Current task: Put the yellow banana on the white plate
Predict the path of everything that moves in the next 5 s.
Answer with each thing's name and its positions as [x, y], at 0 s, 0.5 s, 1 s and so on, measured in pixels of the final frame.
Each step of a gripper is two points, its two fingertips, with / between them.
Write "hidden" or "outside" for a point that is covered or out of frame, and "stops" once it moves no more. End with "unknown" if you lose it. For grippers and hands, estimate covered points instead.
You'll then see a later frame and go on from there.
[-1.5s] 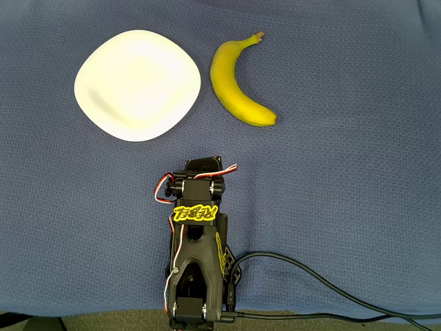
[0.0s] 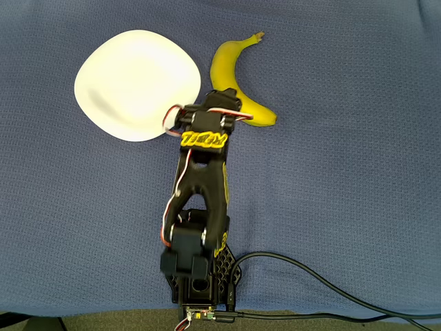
yellow banana: [234, 84] [234, 84] [234, 84] [234, 84] [234, 84] [234, 84] [233, 84] [232, 84] [232, 84] [233, 85] [229, 68]
black robot gripper: [212, 113]/[219, 116] [217, 104]/[230, 107] [222, 96]/[241, 97] [222, 81]/[253, 86] [209, 82]/[240, 85] [216, 92]/[248, 90] [215, 92]/[244, 88] [215, 92]/[240, 87] [215, 92]/[239, 86] [216, 92]/[240, 87] [212, 74]/[237, 68]

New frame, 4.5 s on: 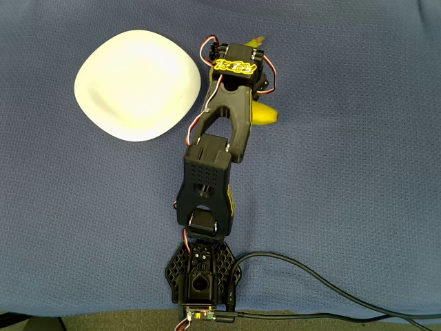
yellow banana: [233, 85] [229, 68] [176, 59] [154, 74] [137, 86] [130, 88] stops
black robot gripper: [216, 92]/[240, 87] [212, 74]/[237, 68] [163, 68]/[186, 58] [140, 84]/[162, 72] [124, 96]/[145, 82] [118, 98]/[138, 84] [119, 97]/[140, 82] [119, 99]/[143, 82] [120, 100]/[146, 83] [138, 106]/[164, 91] [168, 114]/[192, 106]

